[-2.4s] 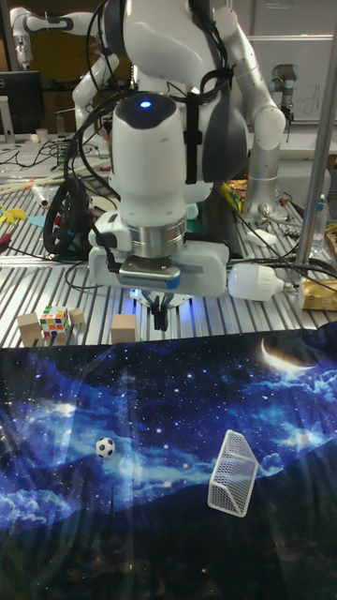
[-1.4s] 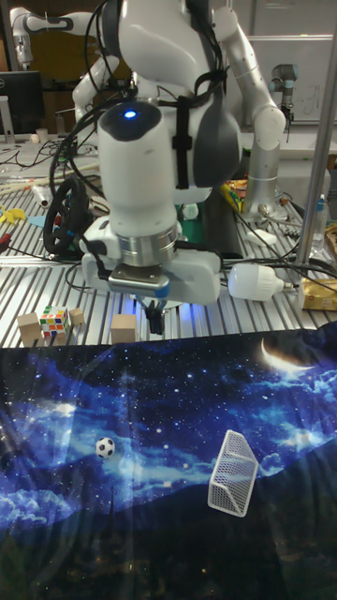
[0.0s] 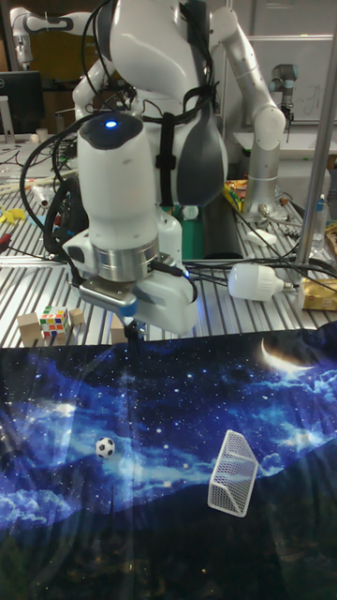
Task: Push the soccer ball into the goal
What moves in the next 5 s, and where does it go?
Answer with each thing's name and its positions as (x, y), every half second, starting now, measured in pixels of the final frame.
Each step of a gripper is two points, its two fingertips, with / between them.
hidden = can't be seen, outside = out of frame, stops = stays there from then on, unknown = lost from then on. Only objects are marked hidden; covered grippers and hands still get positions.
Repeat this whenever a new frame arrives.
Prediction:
robot gripper: (133, 356)/(137, 357) (136, 356)/(141, 358) (131, 365)/(135, 368) (123, 377)/(126, 379) (112, 389)/(115, 392) (96, 405)/(99, 408) (85, 420)/(87, 424) (82, 426)/(84, 430) (82, 427)/(84, 431) (83, 428)/(84, 432) (82, 431)/(82, 434)

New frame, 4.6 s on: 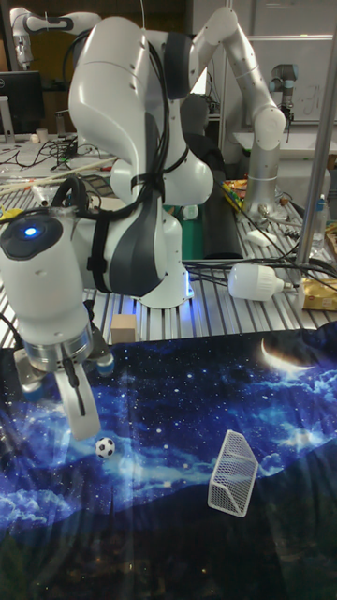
small black and white soccer ball: (105, 448) (105, 448) (105, 448) (105, 448) (105, 448) (105, 448) (105, 448) (105, 448) (111, 448) (119, 448) (127, 448)
robot gripper: (83, 428)/(84, 432) (81, 432)/(82, 435) (79, 436)/(80, 440) (83, 440)/(83, 443) (87, 444)/(87, 448) (88, 446)/(88, 449) (90, 448)/(90, 451) (91, 449)/(91, 453) (98, 450)/(97, 453) (105, 449)/(105, 453) (113, 449)/(112, 453)

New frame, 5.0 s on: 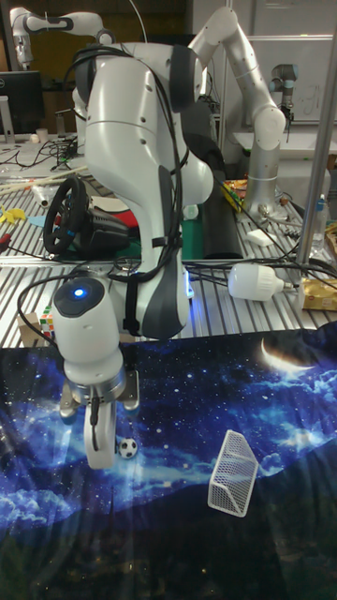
small black and white soccer ball: (127, 448) (128, 449) (128, 449) (129, 449) (130, 449) (131, 448) (141, 448) (152, 447) (165, 447) (178, 447) (178, 447)
robot gripper: (113, 449)/(112, 453) (113, 449)/(113, 453) (114, 450)/(114, 453) (115, 450)/(115, 453) (117, 449)/(117, 453) (119, 449)/(118, 452) (127, 448)/(127, 452) (138, 447)/(137, 451) (151, 446)/(150, 450) (164, 444)/(164, 448) (165, 444)/(164, 448)

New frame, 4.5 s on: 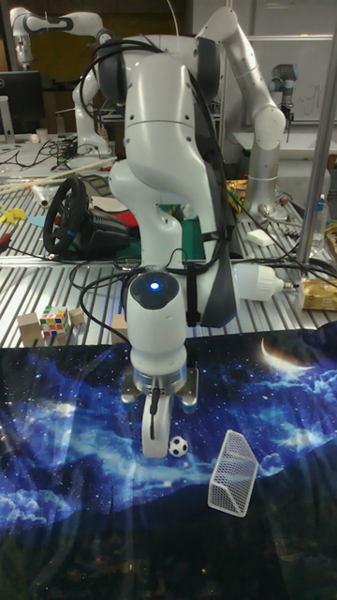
small black and white soccer ball: (178, 447) (178, 447) (178, 447) (178, 447) (179, 448) (181, 451) (183, 453) (183, 456) (184, 458) (184, 460) (189, 464)
robot gripper: (164, 444)/(164, 448) (165, 444)/(164, 448) (165, 444)/(165, 448) (166, 444)/(166, 448) (167, 444)/(168, 448) (170, 444)/(170, 448) (173, 444)/(172, 448) (173, 447)/(172, 450) (172, 449)/(172, 453) (172, 451)/(172, 454) (176, 456)/(175, 460)

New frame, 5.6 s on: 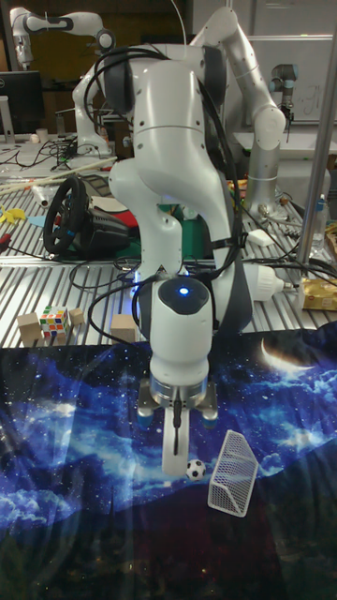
small black and white soccer ball: (195, 470) (204, 472) (212, 475) (222, 477) (233, 480) (237, 481) stops
robot gripper: (181, 463)/(180, 467) (188, 466)/(188, 469) (196, 468)/(195, 472) (203, 471)/(202, 475) (208, 474)/(208, 478) (210, 471)/(210, 475) (207, 461)/(208, 465) (204, 451)/(206, 455) (199, 443)/(202, 447) (196, 435)/(199, 438) (193, 429)/(197, 431)

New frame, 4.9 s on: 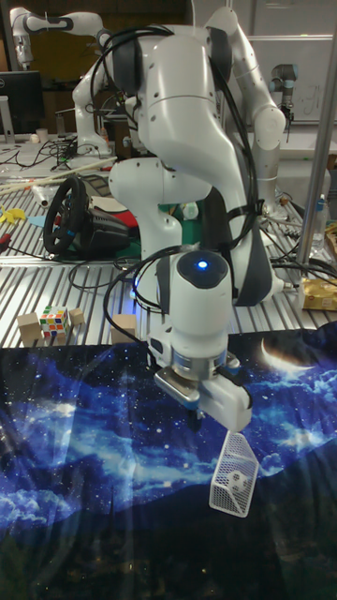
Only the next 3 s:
robot gripper: (193, 429)/(197, 431) (190, 424)/(195, 426) (187, 418)/(192, 419) (184, 411)/(189, 412) (182, 402)/(188, 403) (181, 394)/(187, 395) (181, 389)/(187, 390)

